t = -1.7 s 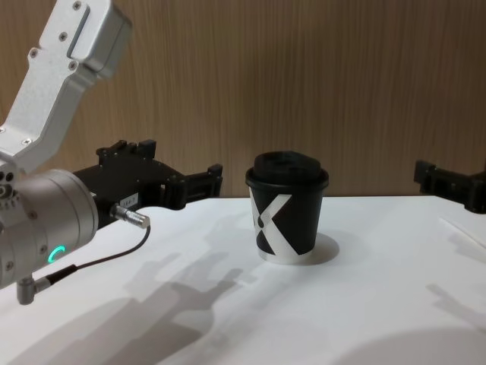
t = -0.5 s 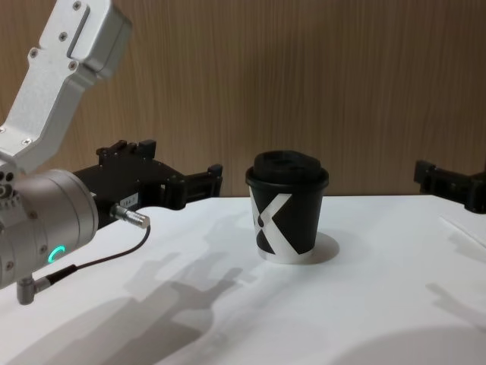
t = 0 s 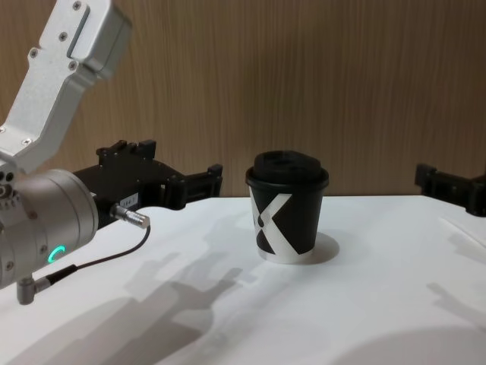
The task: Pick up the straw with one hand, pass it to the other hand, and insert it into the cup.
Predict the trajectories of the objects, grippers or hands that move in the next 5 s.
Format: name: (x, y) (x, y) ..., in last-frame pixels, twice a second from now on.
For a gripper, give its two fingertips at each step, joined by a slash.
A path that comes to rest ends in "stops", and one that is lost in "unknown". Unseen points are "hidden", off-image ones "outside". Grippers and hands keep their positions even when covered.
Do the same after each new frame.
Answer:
white straw: (478, 241) (478, 241) (478, 241) (478, 241) (478, 241) (478, 241) (478, 241) (478, 241) (478, 241) (479, 234) (479, 217)
right gripper: (421, 177)/(484, 170) (442, 205)/(484, 199) (458, 224)/(484, 217) (472, 239)/(484, 232) (481, 249)/(484, 242) (484, 261)/(484, 253) (484, 268)/(484, 259) (484, 273)/(484, 263) outside outside outside

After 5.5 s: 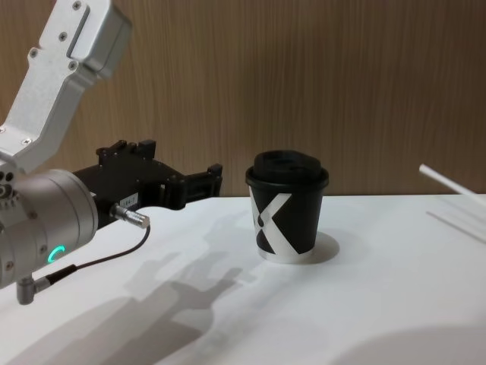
white straw: (479, 199) (469, 133) (437, 76) (405, 42) (396, 30) (395, 25) stops
left gripper: (217, 180)/(150, 150) (217, 180)/(150, 150) (217, 180)/(150, 150) (220, 172)/(153, 146) (234, 125)/(168, 115) (264, 51)/(198, 53) (300, 14)/(237, 18) (335, 4)/(277, 7) (364, 0)/(308, 5) (384, 0)/(331, 9) (384, 0)/(341, 17)
right gripper: outside outside outside (467, 76)/(473, 69) (454, 61)/(461, 54) (450, 55)/(457, 48) stops

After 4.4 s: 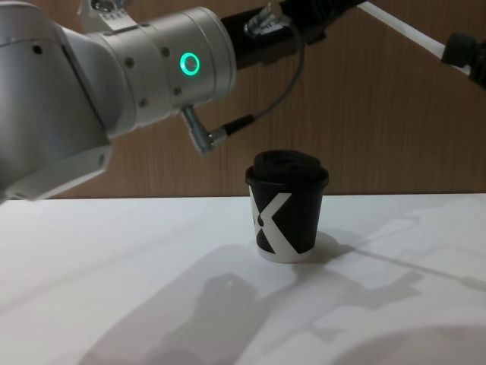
white straw: (395, 24) (395, 24) (395, 24) (397, 42) (399, 81) (391, 79) (361, 69) (330, 57) (306, 52) (303, 58) (301, 65)
left gripper: (384, 0)/(329, 8) (384, 0)/(339, 16) (384, 0)/(350, 24) (372, 9)/(360, 19) (366, 13)/(359, 19) (359, 12)/(353, 17) (339, 3)/(333, 6) (322, 0)/(316, 0) (310, 0)/(304, 0) (309, 1)/(302, 2) (308, 3)/(301, 5)
right gripper: (448, 52)/(455, 45) (448, 52)/(455, 45) (448, 52)/(455, 45) (448, 54)/(455, 45) (443, 56)/(454, 41) (431, 63)/(454, 34) (426, 68)/(460, 30) stops

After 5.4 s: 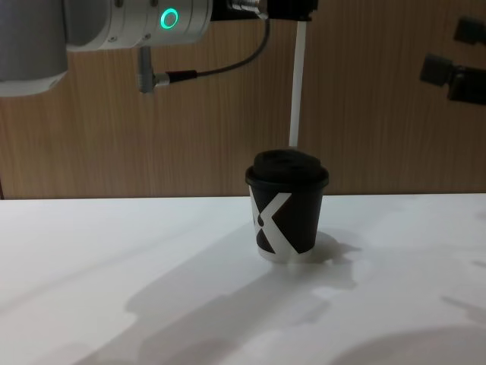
white straw: (298, 70) (299, 77) (300, 83) (302, 87) (306, 89) (309, 91) (313, 93) (309, 120) (307, 131) stops
left gripper: (307, 4)/(300, 7) (308, 10)/(301, 12) (309, 16)/(302, 18) (311, 20)/(304, 22) (319, 27)/(305, 27) (328, 34)/(306, 32) (336, 41)/(307, 37) (338, 54)/(273, 46) (333, 73)/(261, 59) (328, 84)/(261, 64) (327, 87)/(260, 63)
right gripper: (426, 69)/(460, 30) (426, 69)/(460, 30) (426, 69)/(460, 30) (426, 69)/(460, 30) (426, 69)/(460, 30) (426, 69)/(460, 30) (426, 69)/(460, 30) (425, 56)/(461, 22) (420, 33)/(462, 15) (408, 34)/(454, 30) (396, 50)/(443, 52)

